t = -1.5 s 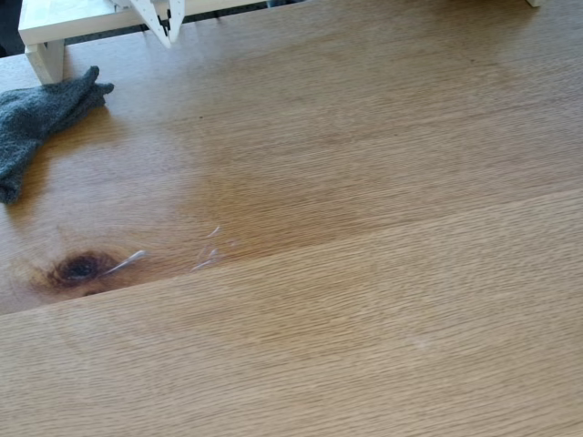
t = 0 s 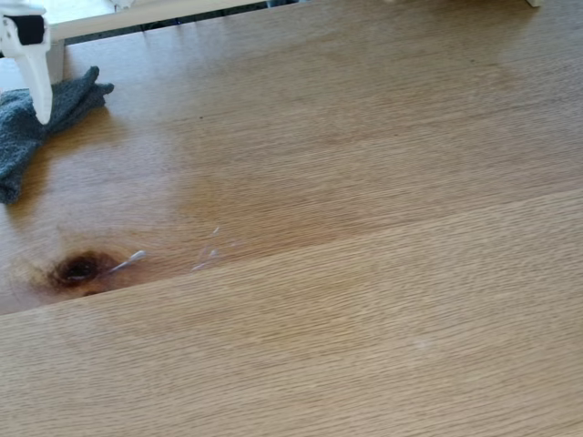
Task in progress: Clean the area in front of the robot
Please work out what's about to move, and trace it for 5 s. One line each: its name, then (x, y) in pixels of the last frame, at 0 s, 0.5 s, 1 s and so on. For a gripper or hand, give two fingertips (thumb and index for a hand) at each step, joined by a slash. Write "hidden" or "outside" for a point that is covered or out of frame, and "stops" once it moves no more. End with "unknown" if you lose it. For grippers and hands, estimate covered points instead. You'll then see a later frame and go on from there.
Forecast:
dark gray knitted glove: (40, 124) (100, 129) (160, 134) (217, 148) (261, 194) (127, 258) (215, 213) (281, 189) (221, 237) (55, 216) (2, 99)
white robot gripper: (0, 117)/(45, 124) (66, 121)/(102, 122) (133, 125)/(159, 120) (196, 139)/(213, 129) (245, 194)/(260, 183) (97, 268)/(116, 264) (190, 213)/(207, 204) (259, 183)/(275, 170) (197, 239)/(214, 230) (32, 249)/(51, 248) outside
human hand: outside outside outside outside outside (487, 47)/(482, 85) outside outside (553, 66)/(545, 103) (434, 4)/(429, 25) outside

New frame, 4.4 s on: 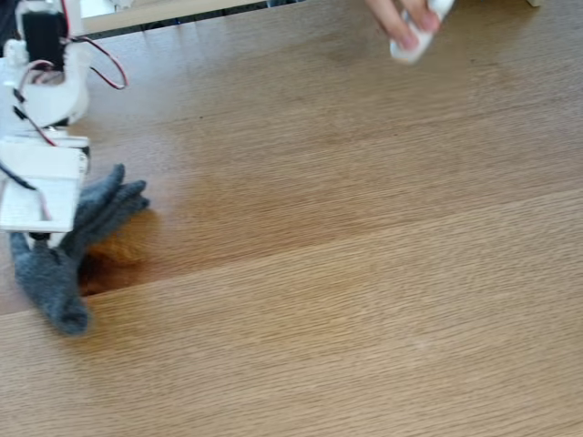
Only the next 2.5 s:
dark gray knitted glove: (68, 246) (2, 96) (4, 111) (5, 119) stops
white robot gripper: (32, 249)/(51, 248) outside outside (44, 93)/(75, 93) (105, 58)/(116, 54) (122, 53)/(128, 48)

